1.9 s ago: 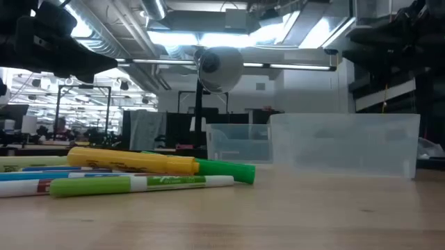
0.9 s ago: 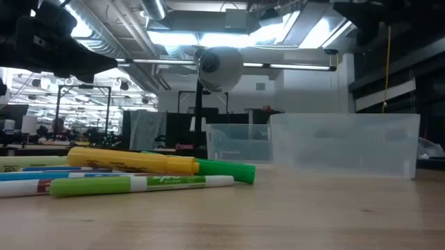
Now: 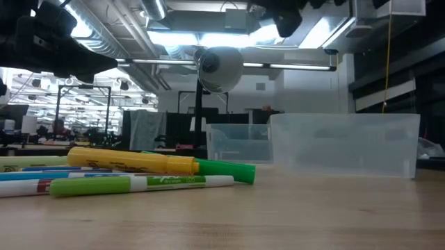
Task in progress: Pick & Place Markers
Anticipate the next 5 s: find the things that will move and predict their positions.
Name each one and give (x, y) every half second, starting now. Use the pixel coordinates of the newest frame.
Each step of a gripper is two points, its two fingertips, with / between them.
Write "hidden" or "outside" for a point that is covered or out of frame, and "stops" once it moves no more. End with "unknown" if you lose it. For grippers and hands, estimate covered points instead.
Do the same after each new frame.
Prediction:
robot's right gripper: outside outside/(213, 25) (210, 110)/(208, 119) (206, 148)/(207, 148) (202, 155)/(204, 154) (201, 163)/(202, 162) (204, 166)/(205, 165) (193, 178)/(195, 175) (191, 175)/(192, 173) (173, 152)/(175, 152) (128, 49)/(132, 52)

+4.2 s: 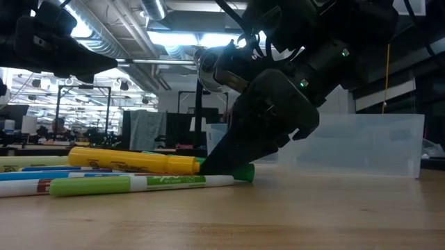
green highlighter: (198, 166) hidden hidden hidden (173, 10) (201, 42) (226, 64) (248, 81) (270, 98) (276, 113) (264, 130)
robot's right gripper: (191, 174)/(192, 173) (158, 120)/(160, 121) (113, 8)/(118, 13) outside (173, 7)/(176, 7) (208, 47)/(211, 45) (240, 68)/(242, 65) (257, 90)/(259, 87) (273, 105)/(274, 101) (279, 118)/(280, 115) (263, 132)/(265, 130)

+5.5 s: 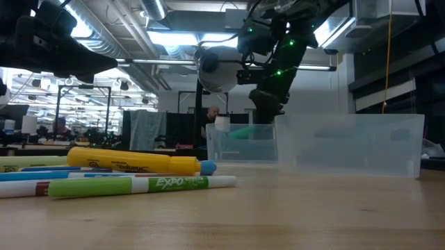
green highlighter: (253, 131) (247, 124) (243, 158) stops
purple Expo marker: (90, 172) (90, 172) (90, 172) (90, 172) (90, 172) (90, 172) (90, 172) (90, 172) (94, 173) (105, 173) (115, 174)
robot's right gripper: (253, 131)/(255, 129) (243, 125)/(246, 124) (241, 124)/(246, 123) (221, 108)/(226, 108) (200, 85)/(204, 86) (184, 60)/(187, 65) (153, 87)/(157, 93) (130, 104)/(136, 110) (132, 107)/(139, 112) (114, 152)/(124, 153) (104, 148)/(114, 149)

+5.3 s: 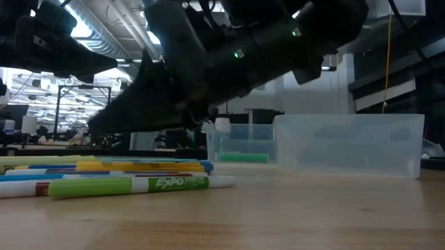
orange highlighter: (140, 168) (149, 167) (152, 167) (155, 167) (160, 167) (165, 166) (149, 112) (129, 44) (151, 48) (176, 54) (213, 71)
purple Expo marker: (121, 174) (124, 175) (126, 174) (135, 173) (146, 173) (156, 172) (155, 172) (151, 172) stops
robot's right gripper: (91, 129)/(102, 130) (122, 166)/(130, 163) (116, 149)/(124, 146) (136, 169)/(143, 165) (145, 178)/(151, 175) (142, 172)/(146, 170) (114, 110)/(118, 109) (113, 42)/(116, 42) (129, 38)/(132, 36) (170, 61)/(172, 58) (209, 81)/(210, 77)

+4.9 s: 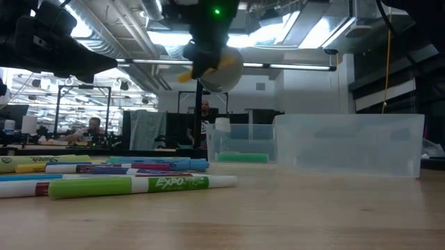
orange highlighter: (206, 69) (241, 75) (251, 75) (260, 80) (268, 90) (275, 100) (272, 105) (263, 107) (257, 121) (255, 141) (254, 158)
robot's right gripper: (200, 76)/(201, 73) (234, 85)/(235, 81) (247, 84)/(248, 80) (261, 91)/(262, 87) (271, 90)/(274, 87) (273, 108)/(275, 106) (260, 109)/(262, 109) (253, 107)/(255, 107) (241, 127)/(243, 127) (239, 127)/(242, 127) (237, 126)/(242, 126)

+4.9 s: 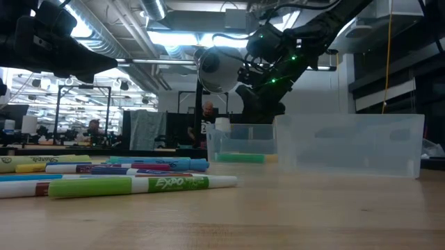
blue highlighter: (159, 164) (159, 164) (159, 164) (159, 164) (159, 164) (159, 164) (159, 164) (160, 164) (161, 165) (157, 159) (148, 133)
robot's right gripper: (237, 126)/(242, 126) (217, 101)/(222, 102) (197, 75)/(201, 79) (183, 48)/(187, 55) (174, 75)/(177, 81) (169, 133)/(170, 133) (171, 134)/(172, 134) (173, 154)/(175, 152) (176, 175)/(177, 171) (168, 165)/(170, 163) (148, 125)/(150, 124)

